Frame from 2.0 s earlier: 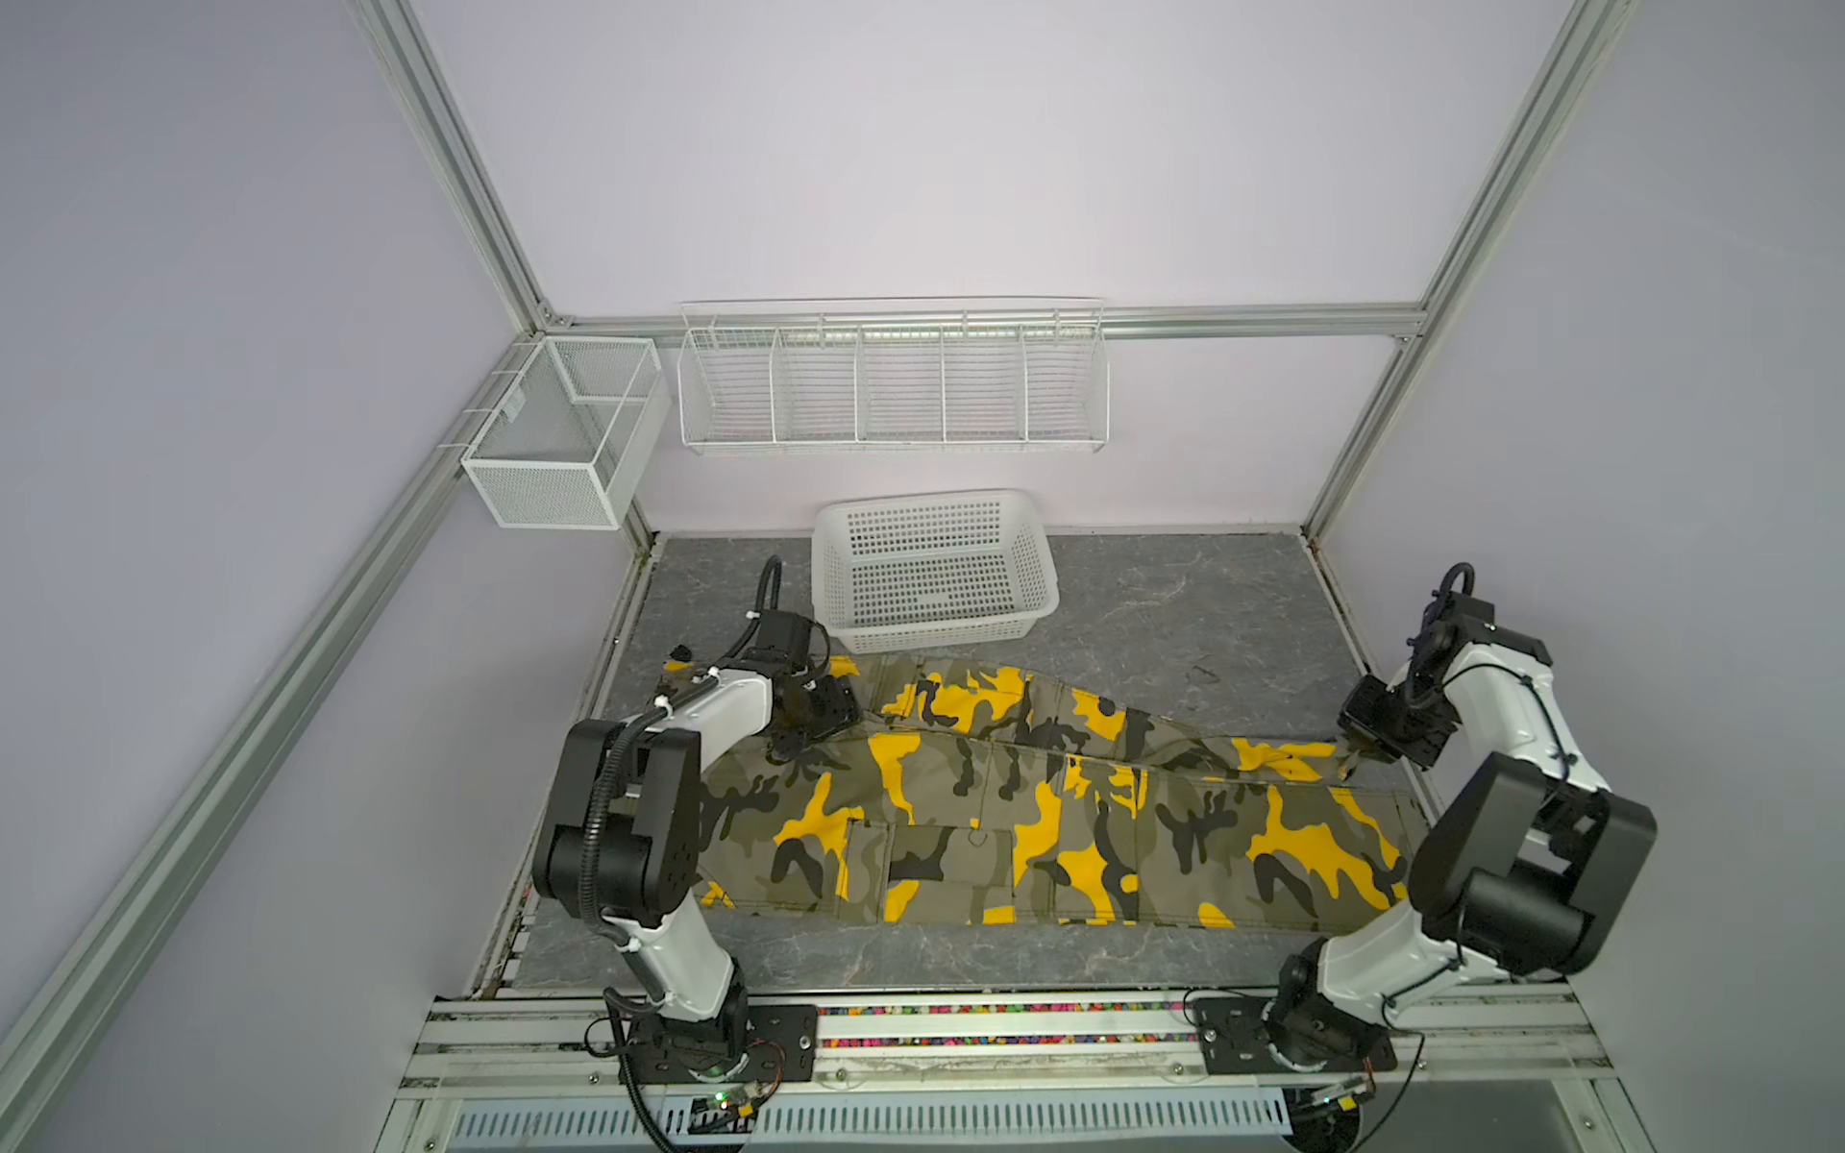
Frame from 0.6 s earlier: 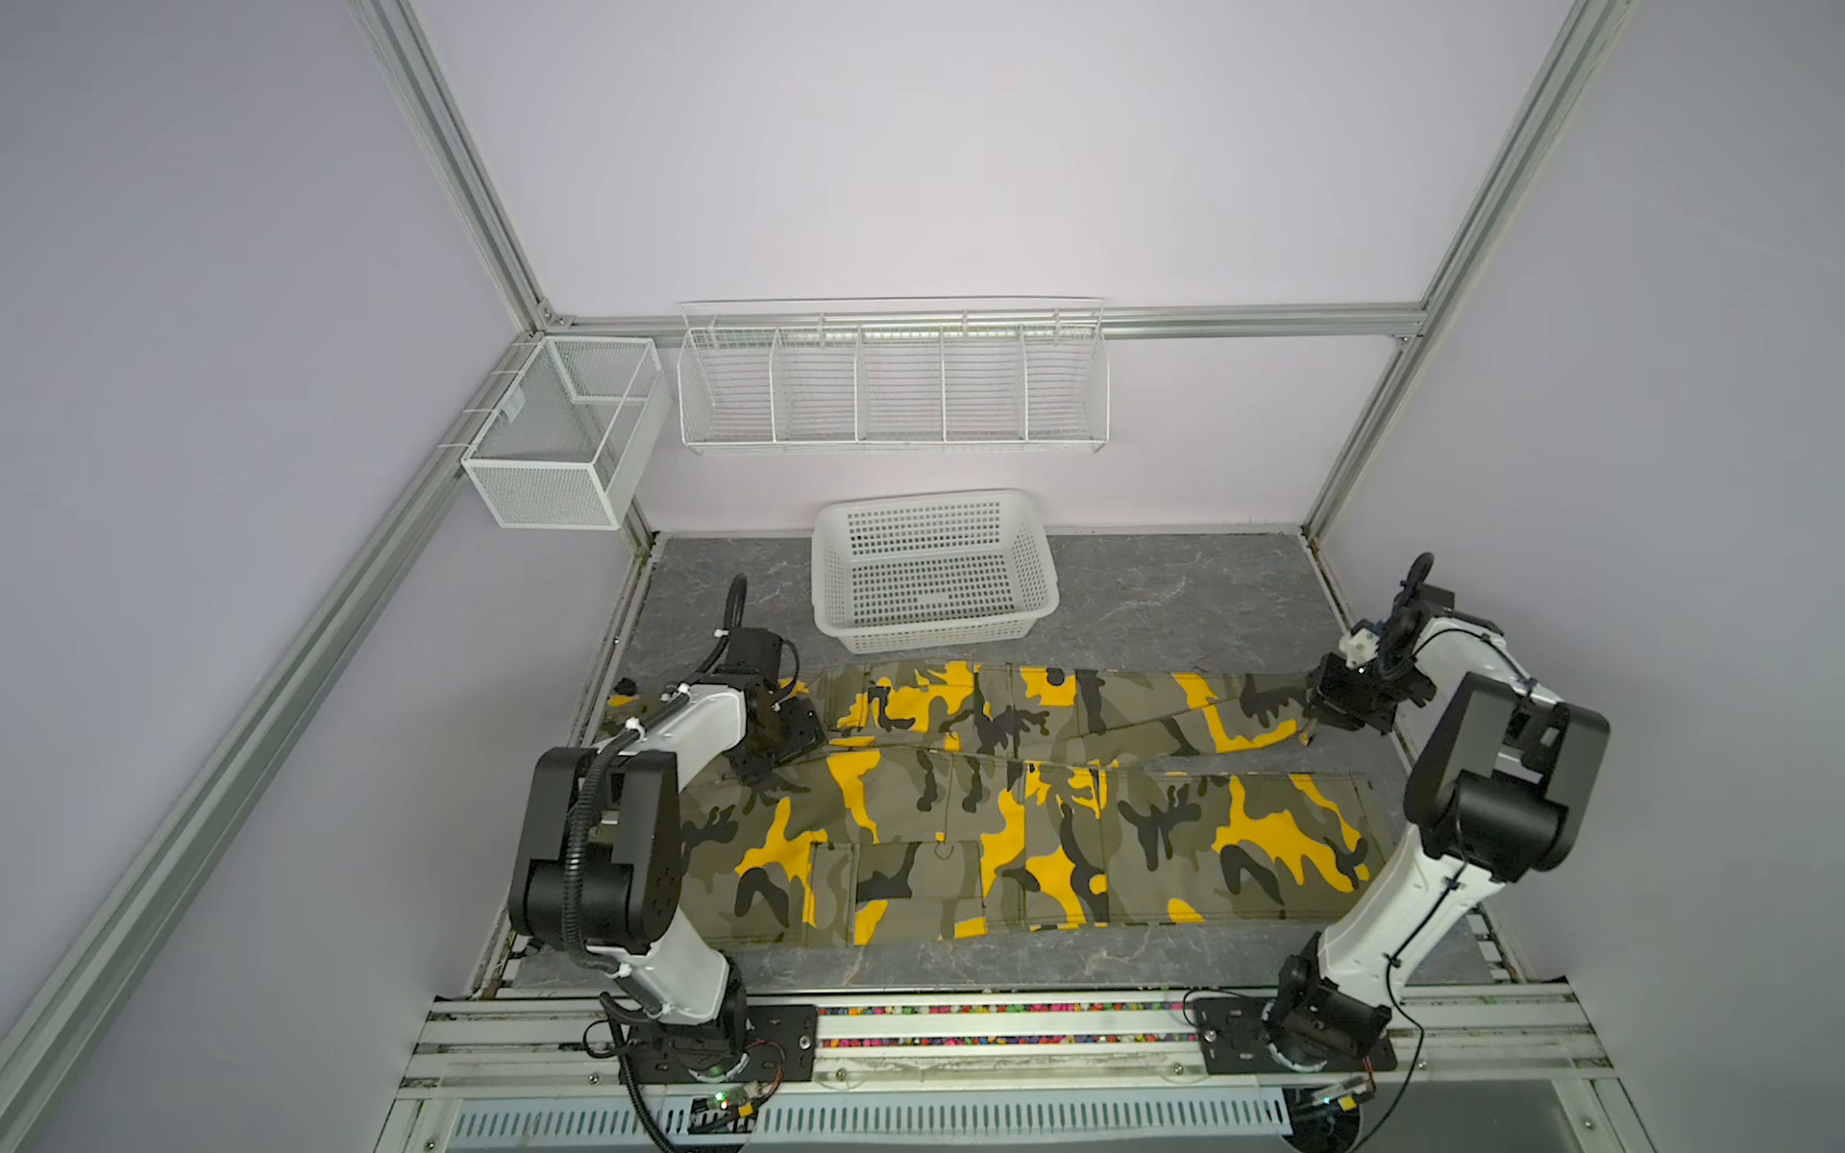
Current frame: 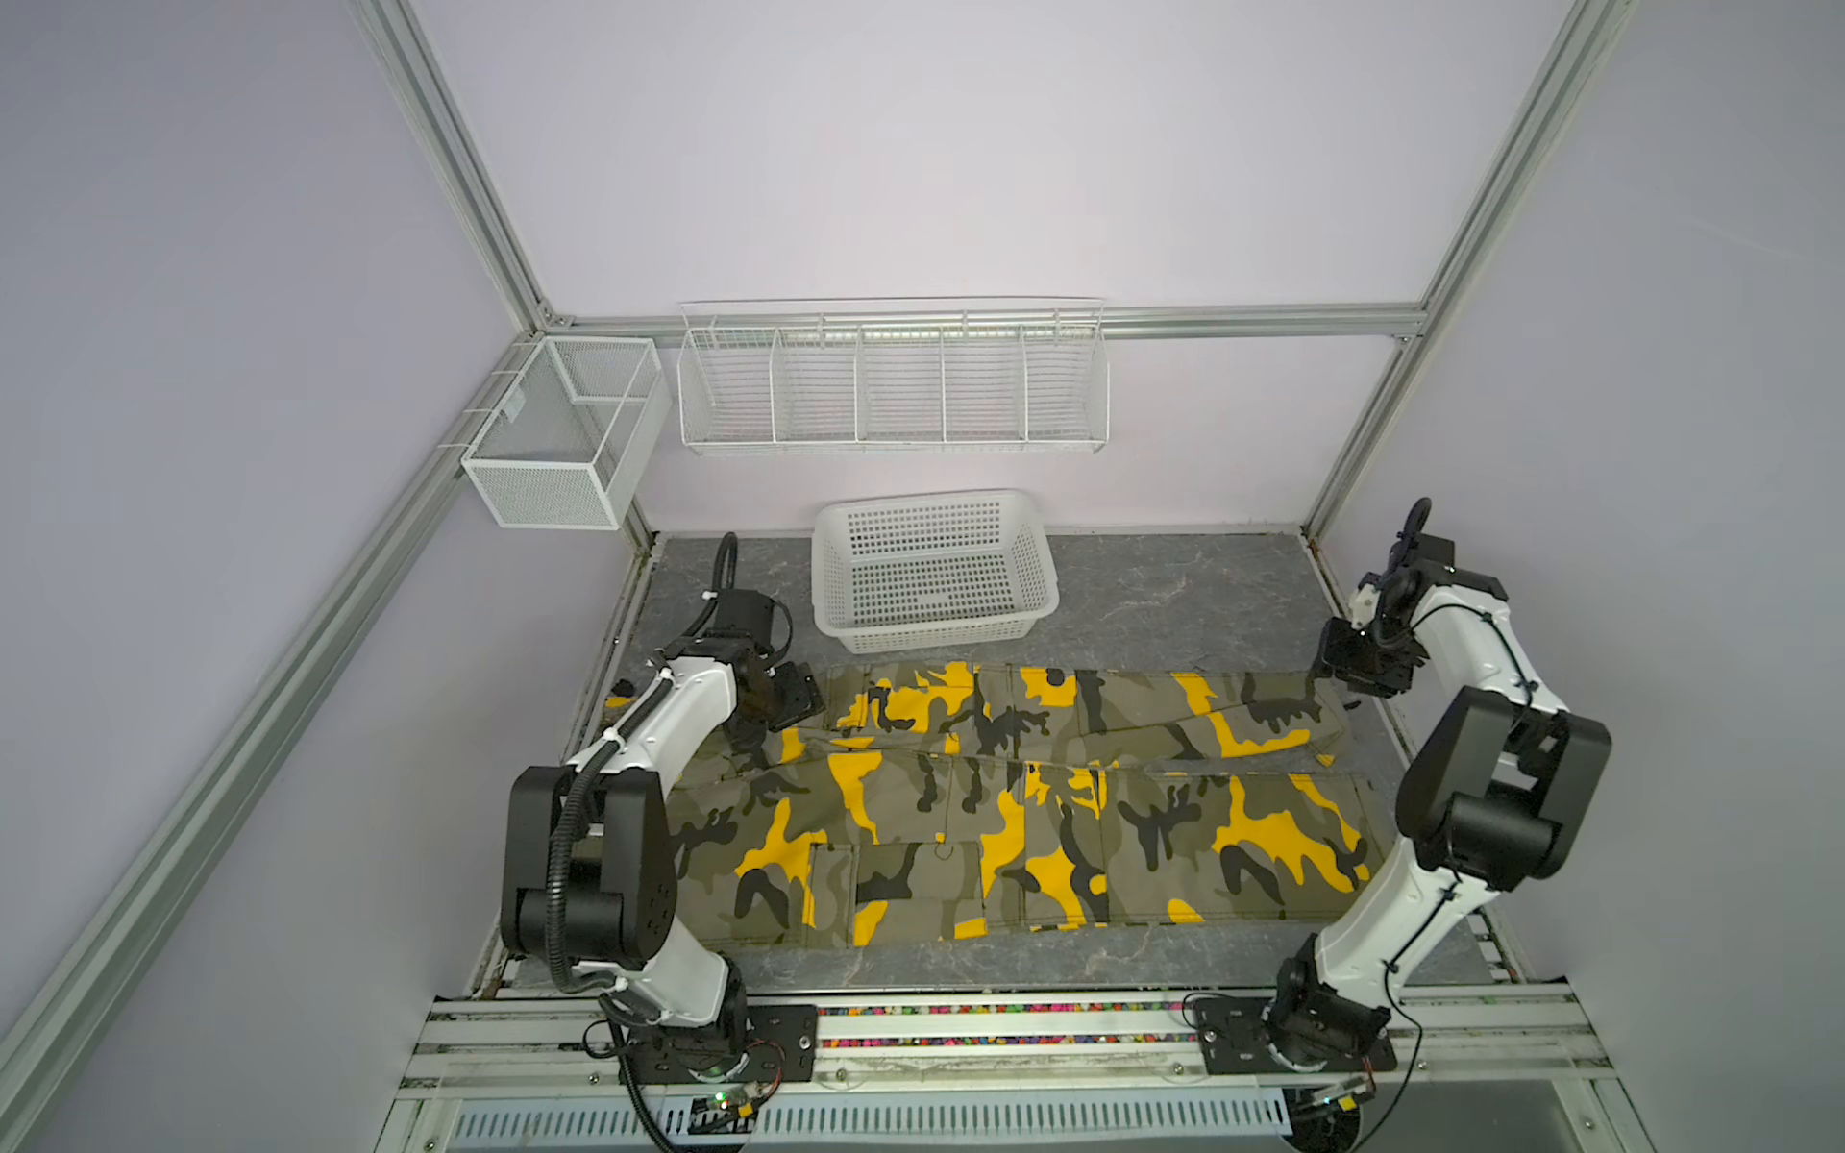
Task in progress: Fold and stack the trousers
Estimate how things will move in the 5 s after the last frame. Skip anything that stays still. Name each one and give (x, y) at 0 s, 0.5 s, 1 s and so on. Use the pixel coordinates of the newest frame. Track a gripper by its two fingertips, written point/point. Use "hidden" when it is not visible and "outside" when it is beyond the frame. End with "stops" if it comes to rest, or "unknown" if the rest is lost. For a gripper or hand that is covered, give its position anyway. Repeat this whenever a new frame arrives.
left gripper: (804, 721)/(822, 700) (804, 721)/(822, 700) (798, 718)/(816, 698) (757, 704)/(782, 683) (693, 695)/(725, 668) (686, 698)/(718, 667) (680, 700)/(712, 666) (667, 680)/(680, 668) (654, 684)/(662, 676) (661, 676)/(670, 668) (671, 672)/(680, 663)
right gripper: (1312, 672)/(1349, 695) (1257, 700)/(1294, 724) (1301, 659)/(1338, 676) (1297, 664)/(1324, 676) (1308, 650)/(1319, 656) (1318, 630)/(1328, 638) (1330, 611)/(1339, 620) (1376, 613)/(1383, 624) (1377, 628)/(1383, 639) (1325, 616)/(1333, 627) (1283, 610)/(1298, 627)

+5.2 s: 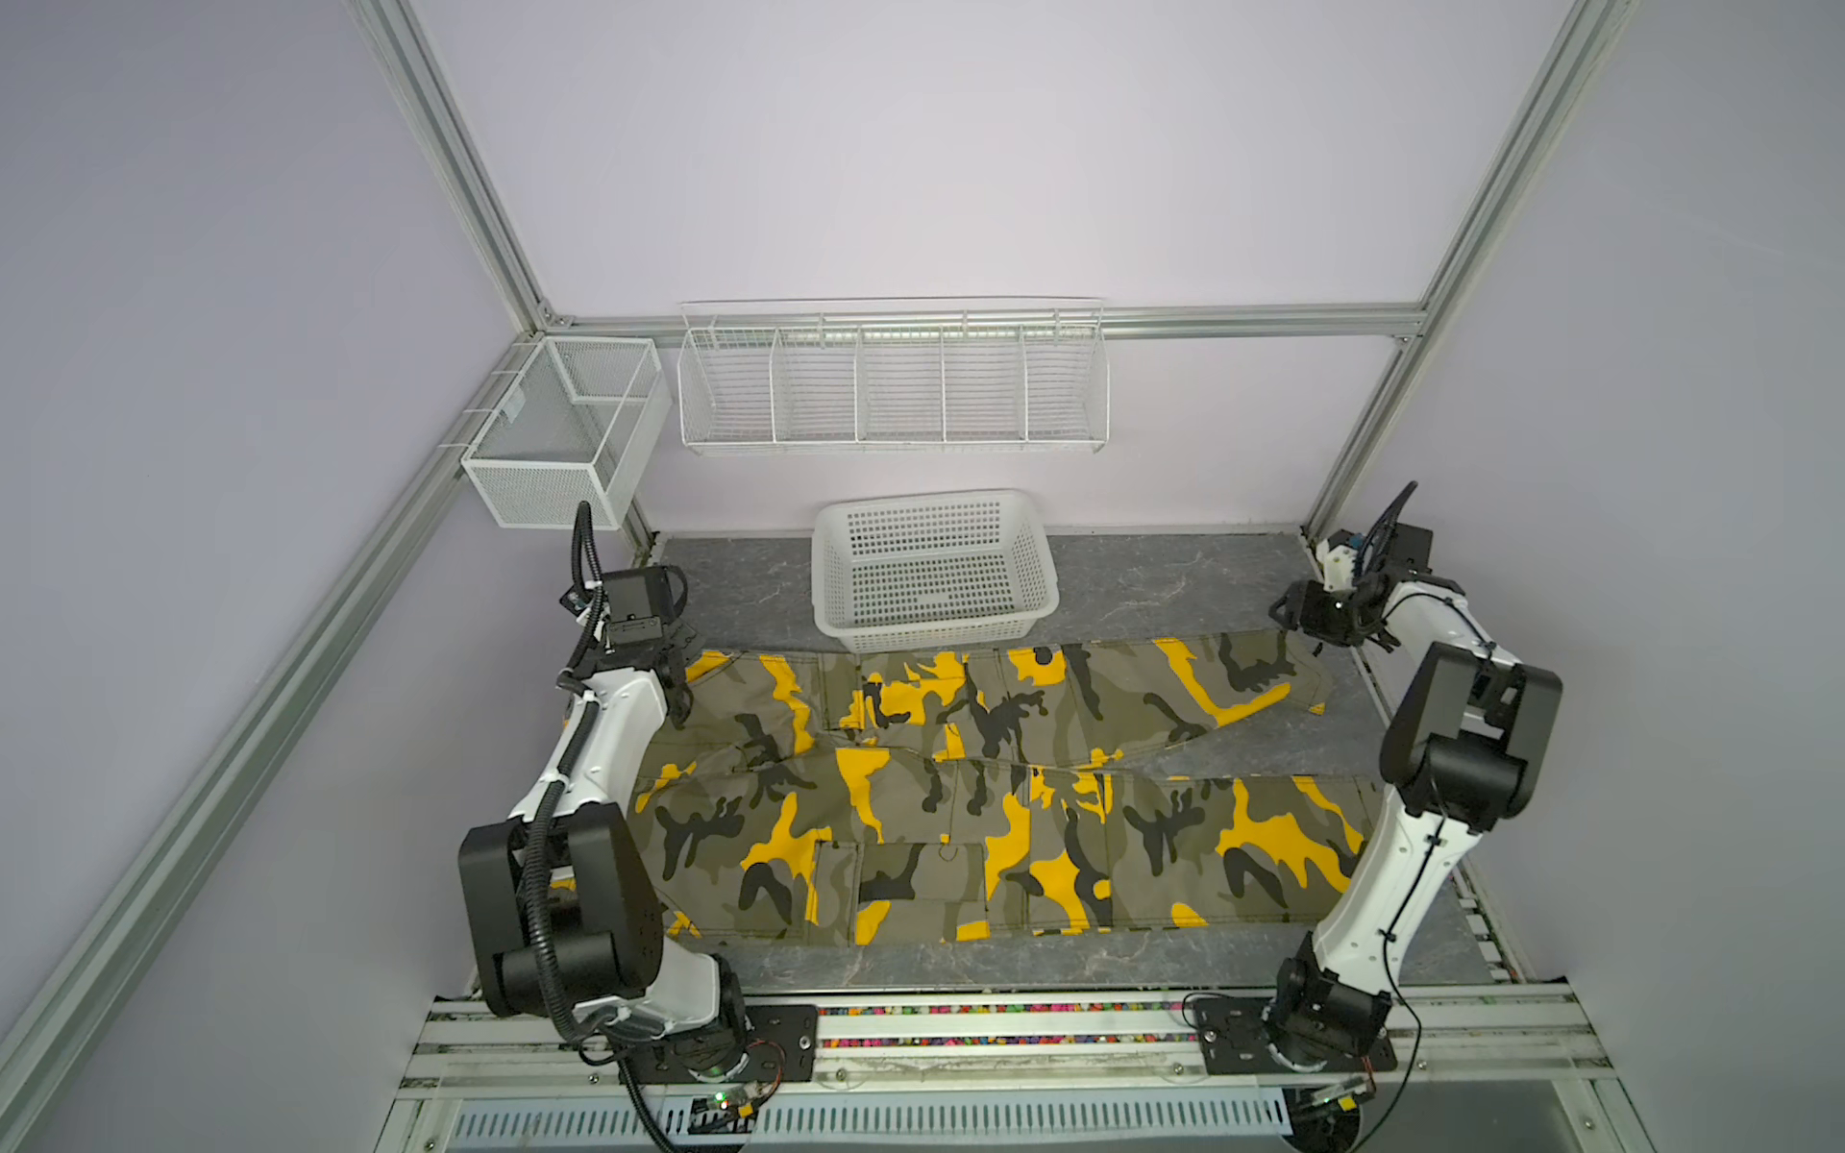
left gripper: (675, 672)/(683, 663) (679, 675)/(687, 666) (680, 675)/(689, 666) (682, 675)/(691, 666) (686, 673)/(695, 664) (690, 672)/(698, 663) (692, 672)/(701, 663) (693, 673)/(702, 664) (702, 706)/(710, 697) (720, 782)/(729, 774) (737, 806)/(745, 796)
right gripper: (1271, 611)/(1291, 631) (1320, 682)/(1345, 704) (1300, 689)/(1318, 704) (1343, 692)/(1352, 703) (1333, 656)/(1352, 670) (1288, 617)/(1318, 635) (1253, 632)/(1283, 650) (1271, 626)/(1285, 636) (1288, 659)/(1297, 667) (1272, 754)/(1280, 763) (1250, 768)/(1259, 777)

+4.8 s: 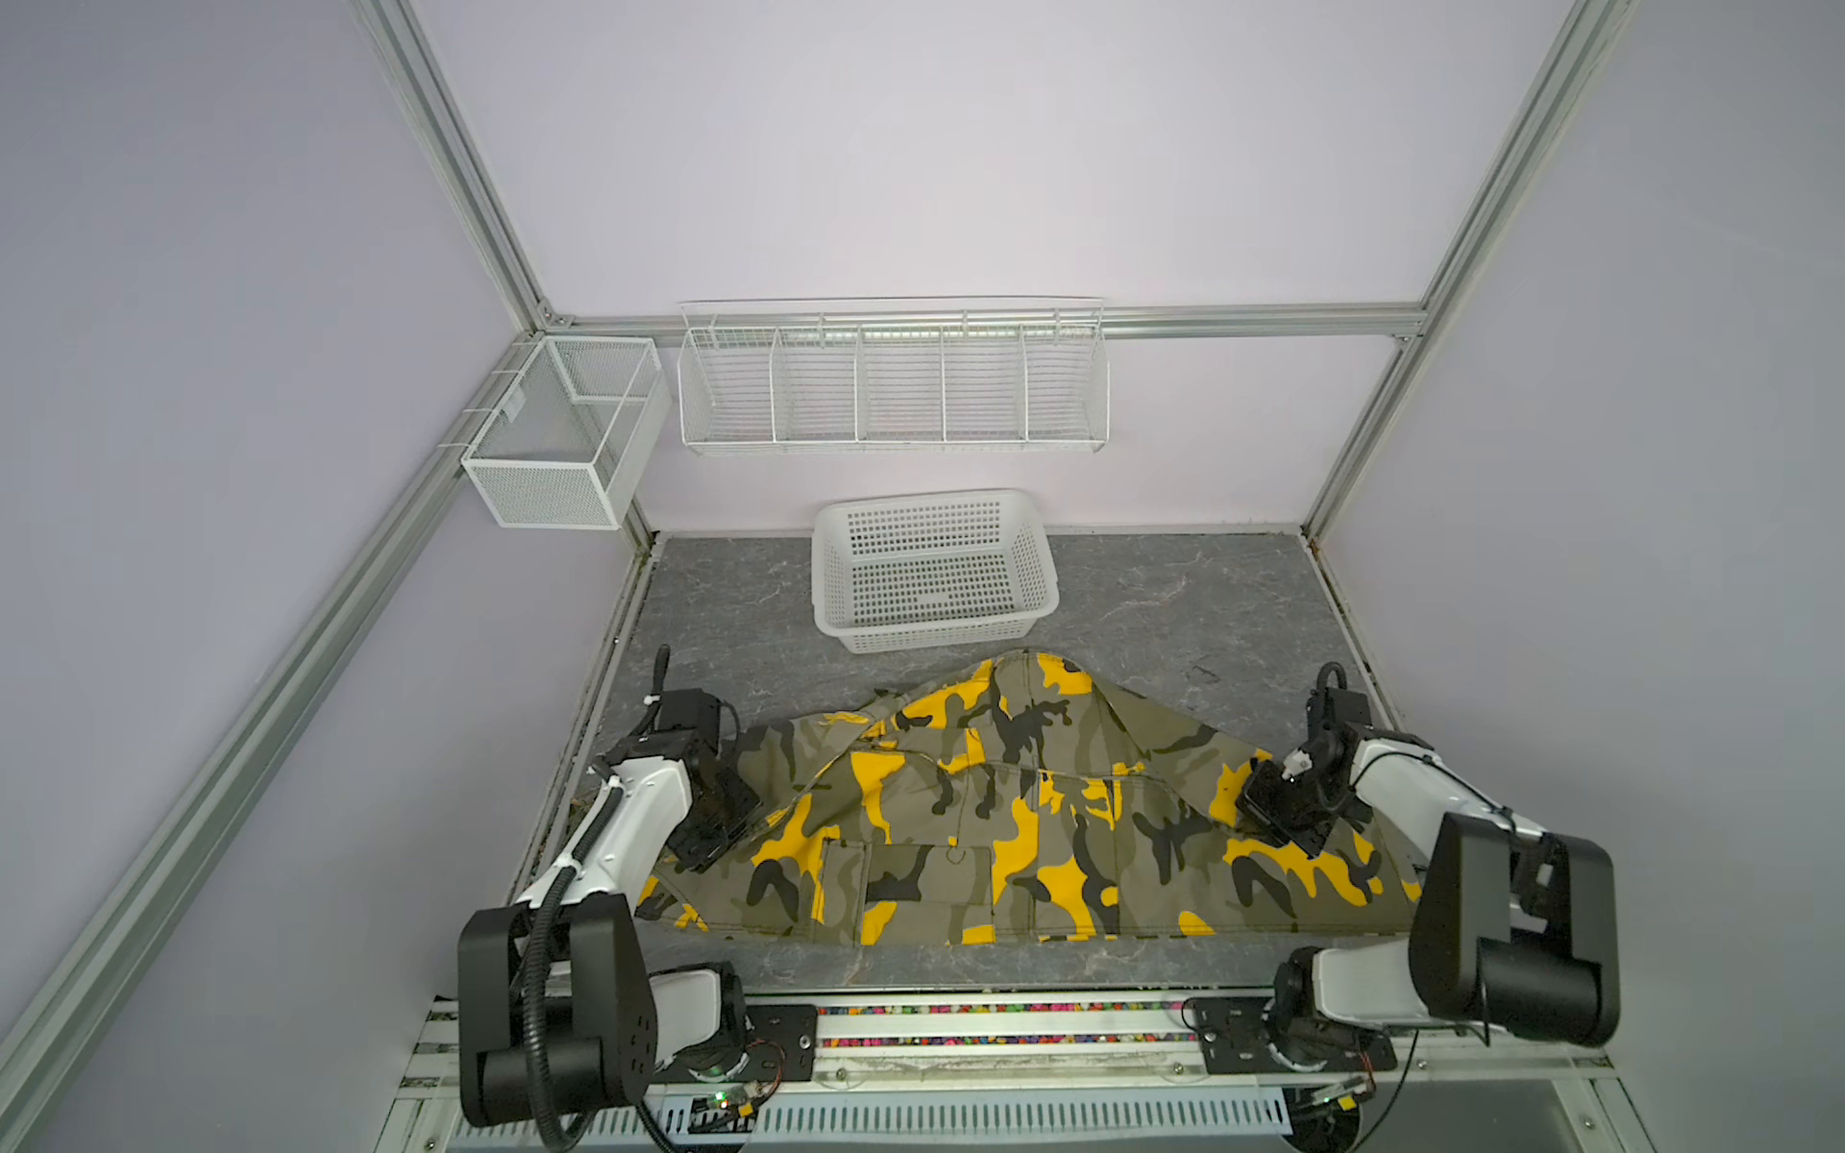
yellow camouflage trousers: (997, 824) (997, 781) (1000, 777) (1003, 775) (1003, 760) (1003, 747) (1003, 798) (1009, 784) (1003, 790) stops
left gripper: (732, 827)/(741, 819) (743, 773)/(752, 762) (702, 724)/(711, 714) (657, 675)/(666, 666) (651, 653)/(660, 644) (646, 634)/(654, 626) (651, 721)/(660, 712) (640, 718)/(649, 709) (643, 742)/(652, 732) (647, 768)/(656, 757) (653, 805)/(662, 794)
right gripper: (1242, 804)/(1251, 813) (1261, 715)/(1270, 724) (1314, 662)/(1323, 670) (1369, 611)/(1378, 620) (1373, 582)/(1382, 590) (1364, 565)/(1372, 574) (1395, 700)/(1404, 709) (1375, 663)/(1384, 672) (1378, 708)/(1387, 718) (1377, 755)/(1386, 767) (1361, 813)/(1370, 824)

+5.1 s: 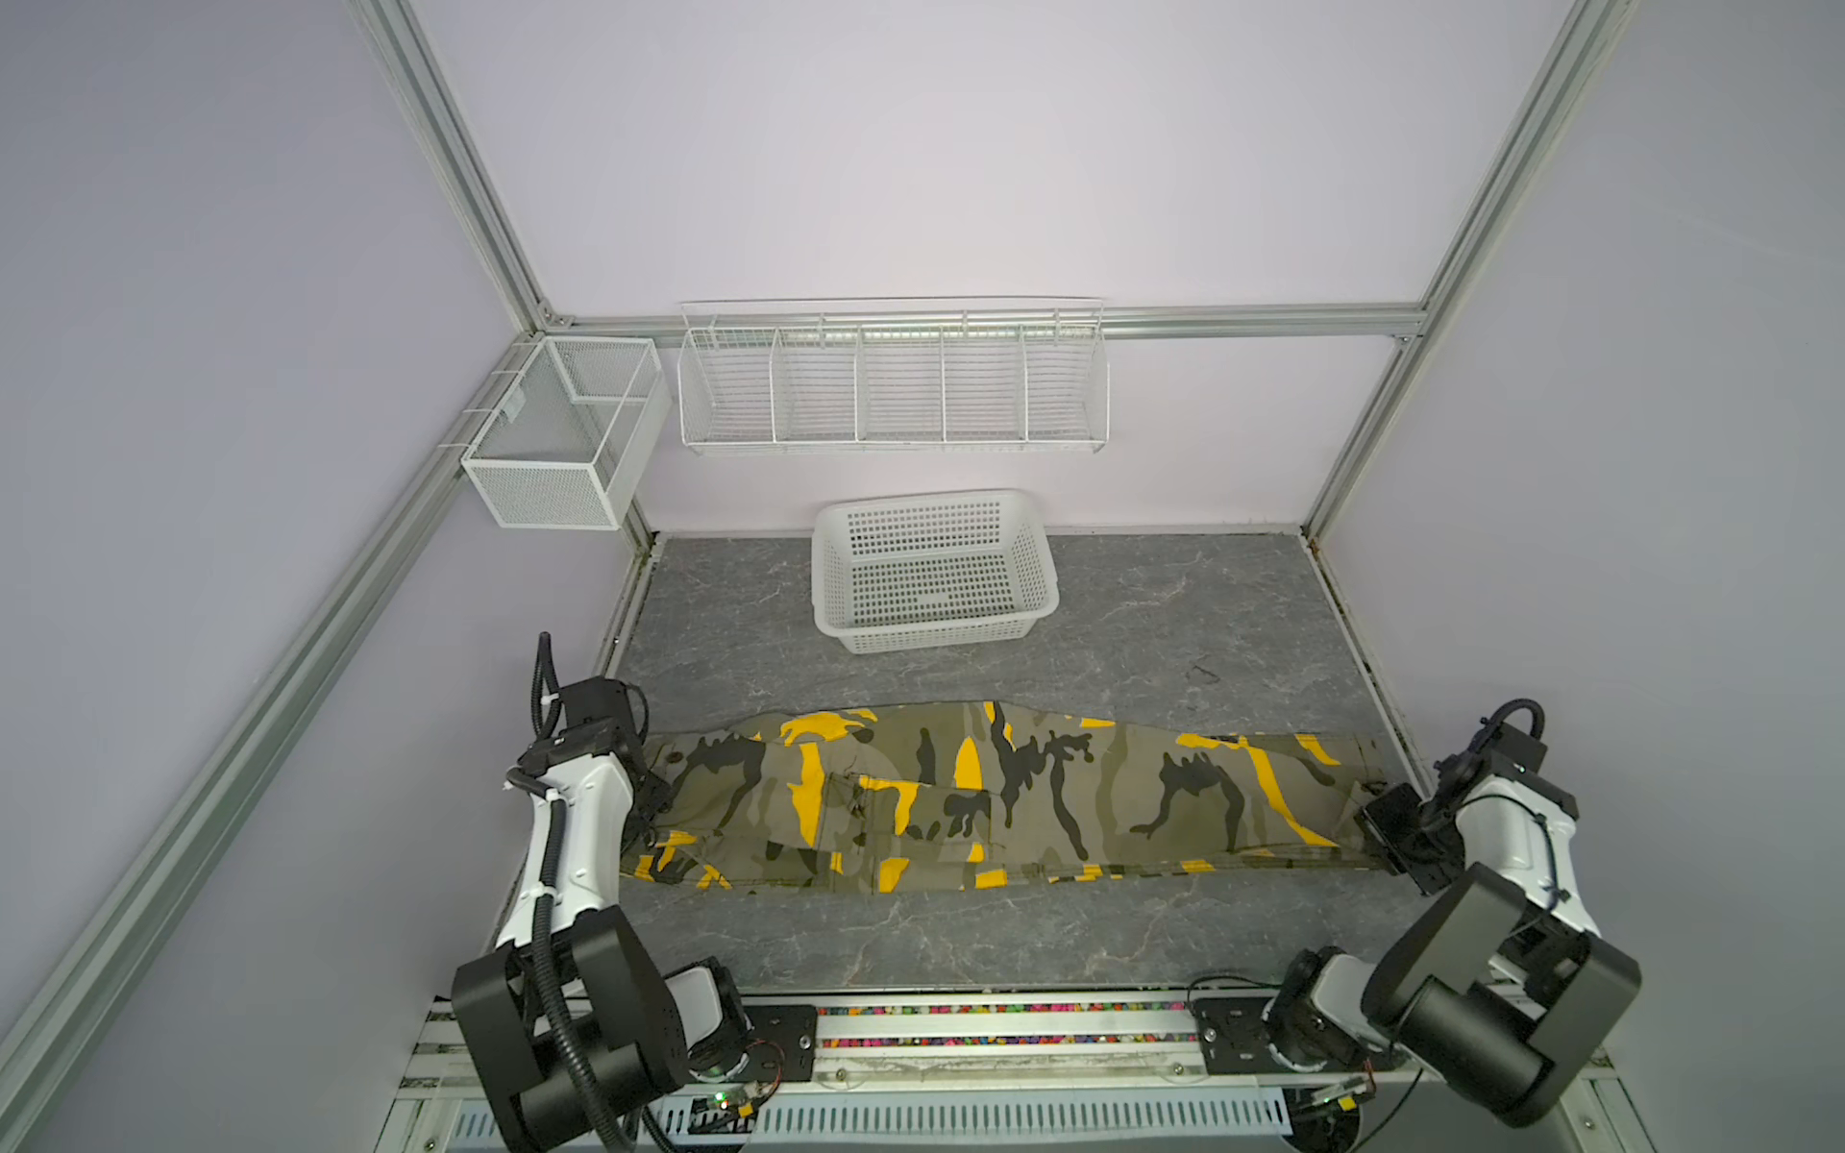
yellow camouflage trousers: (989, 796) (986, 789) (985, 773) (989, 760) (989, 750) (980, 752) (980, 752) (980, 752) (980, 752) (984, 750) (994, 743)
left gripper: (654, 813)/(663, 801) (660, 808)/(668, 796) (662, 783)/(670, 772) (658, 774)/(666, 763) (653, 768)/(664, 755) (649, 776)/(667, 751) (671, 775)/(695, 744) (761, 764)/(790, 735) (774, 777)/(803, 748) (780, 782)/(807, 756) (787, 784)/(807, 761)
right gripper: (1358, 824)/(1366, 836) (1343, 814)/(1352, 826) (1337, 760)/(1346, 771) (1344, 685)/(1354, 697) (1347, 632)/(1363, 646) (1326, 665)/(1360, 689) (1266, 680)/(1305, 709) (1253, 669)/(1288, 694) (1250, 669)/(1273, 688) (1256, 639)/(1267, 648) (1290, 588)/(1298, 597)

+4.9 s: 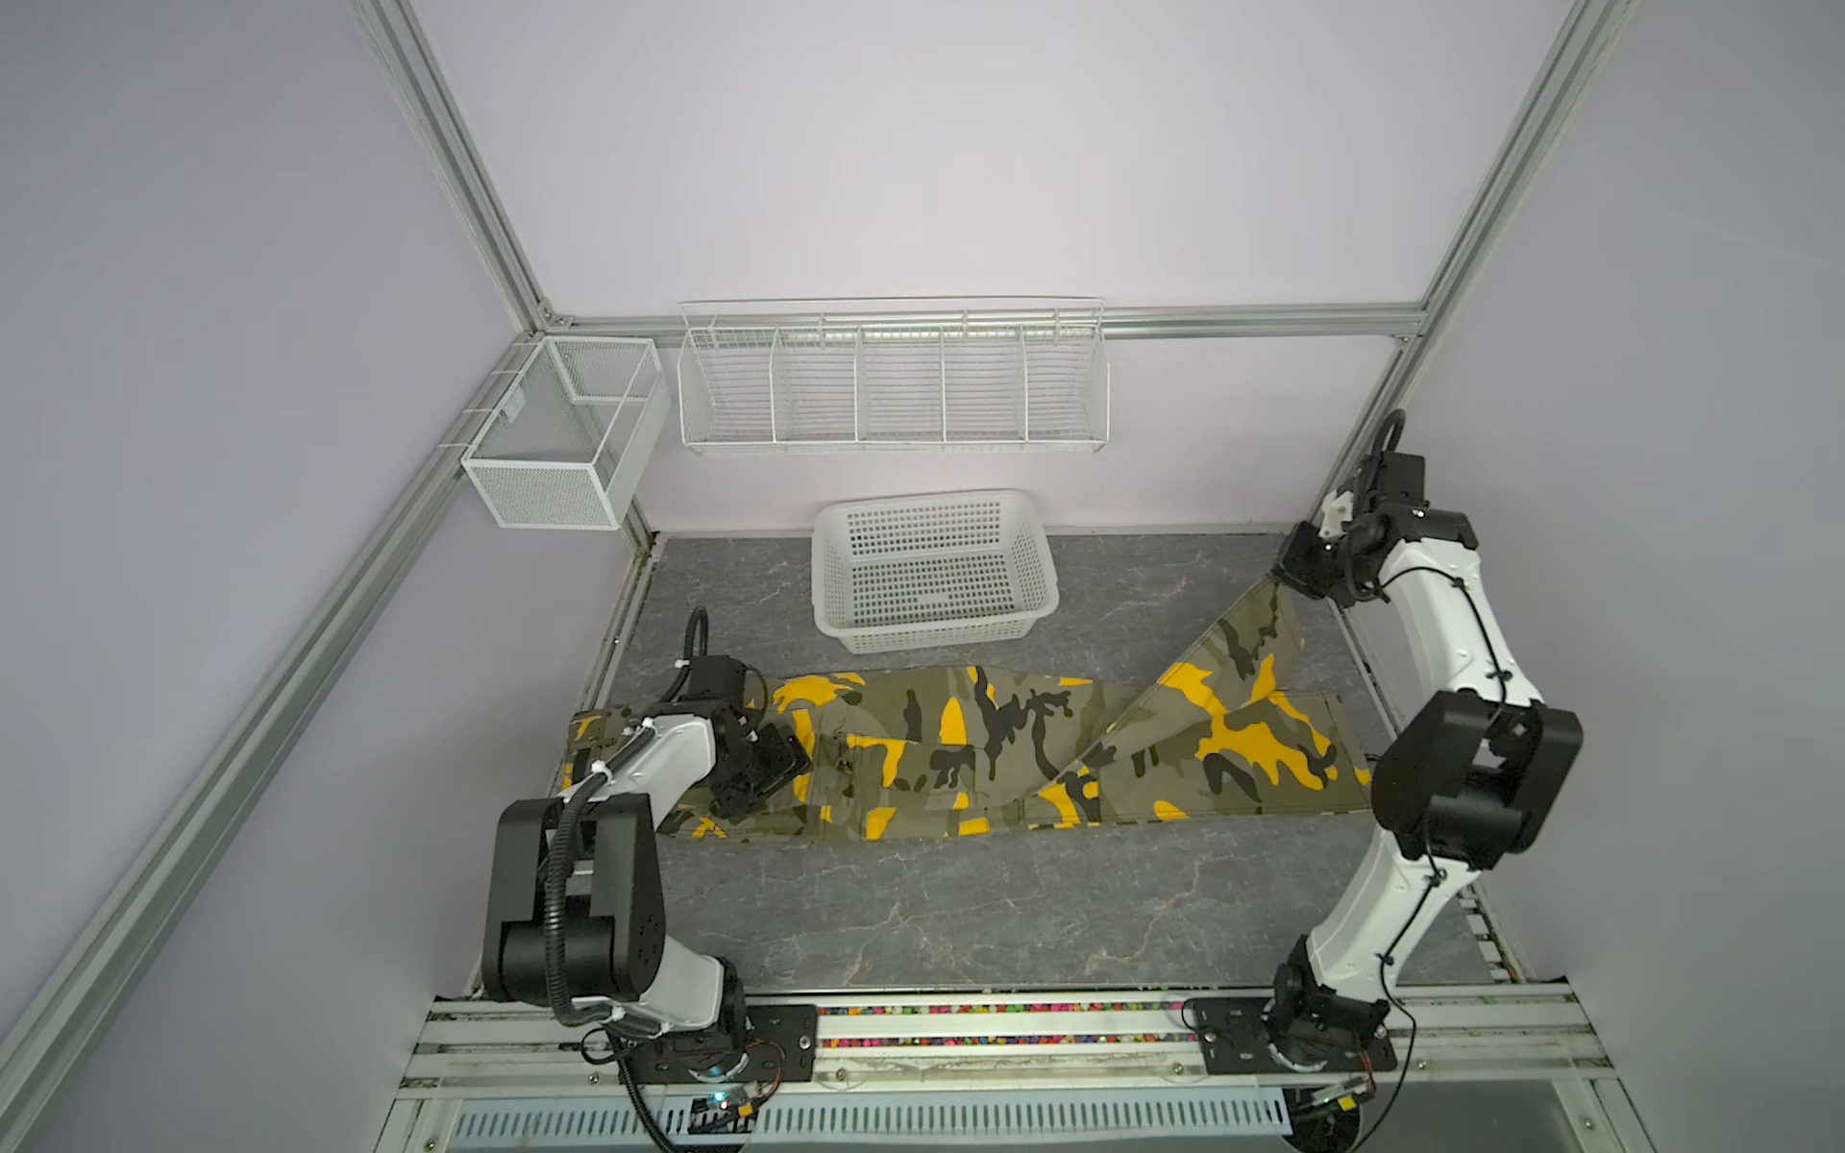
left gripper: (787, 784)/(807, 761) (787, 784)/(807, 761) (787, 784)/(807, 761) (787, 784)/(807, 761) (770, 790)/(799, 761) (727, 806)/(763, 763) (704, 820)/(744, 773) (698, 814)/(743, 763) (700, 801)/(748, 742) stops
right gripper: (1277, 568)/(1286, 576) (1341, 669)/(1349, 677) (1369, 715)/(1378, 724) (1372, 764)/(1384, 778) (1335, 738)/(1369, 770) (1098, 763)/(1135, 790) (962, 807)/(999, 830) (925, 819)/(965, 840) (920, 813)/(961, 834) (924, 813)/(962, 831) (937, 813)/(972, 830)

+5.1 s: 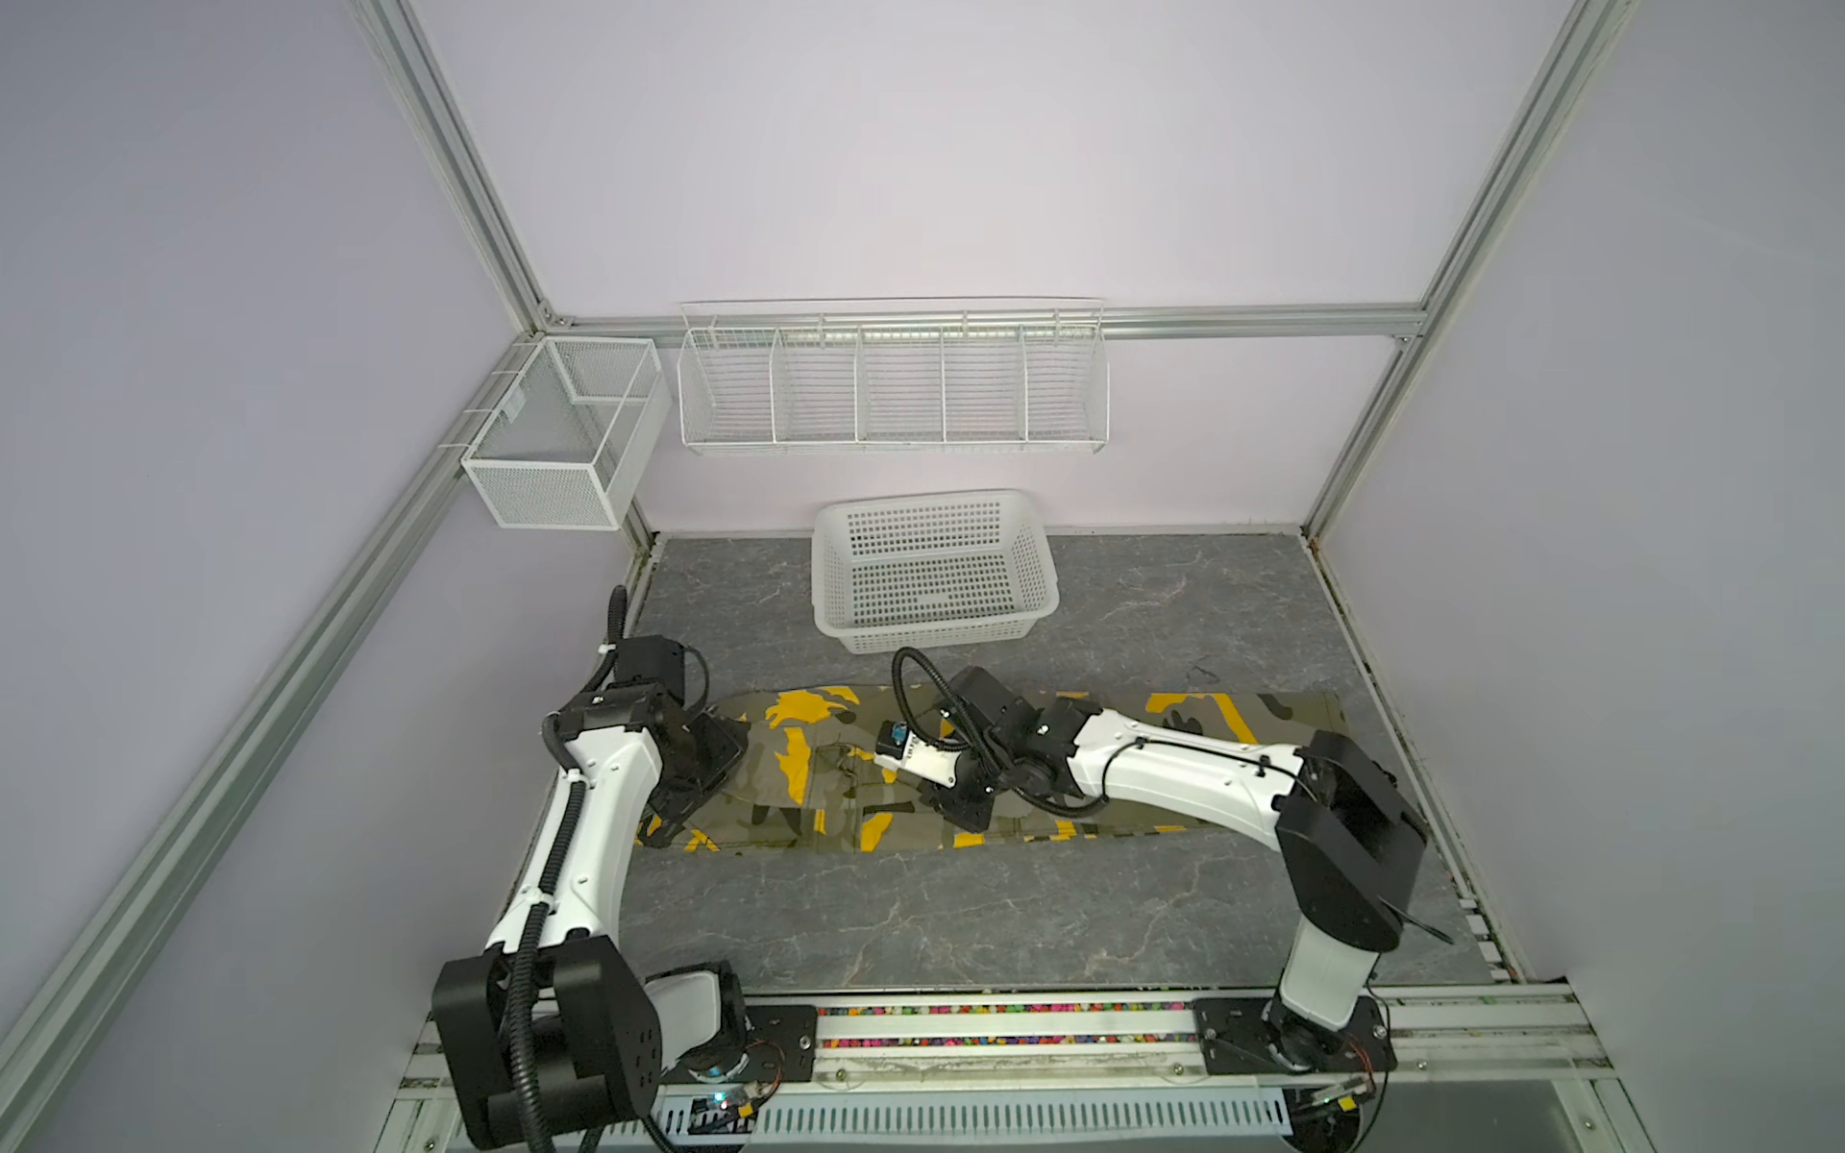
yellow camouflage trousers: (974, 767) (974, 779) (974, 784) (1000, 775) (1028, 767) stops
left gripper: (692, 807)/(744, 749) (698, 817)/(742, 768) (690, 811)/(732, 762) (663, 798)/(705, 752) (640, 799)/(678, 755) (642, 837)/(669, 790) (646, 833)/(667, 800) (634, 792)/(645, 777) stops
right gripper: (940, 813)/(974, 830) (919, 860)/(958, 867) (928, 827)/(962, 834) (980, 787)/(1006, 800) (1028, 765)/(1048, 782) (1031, 767)/(1052, 785) (1019, 762)/(1039, 780) (1023, 783)/(1043, 800) stops

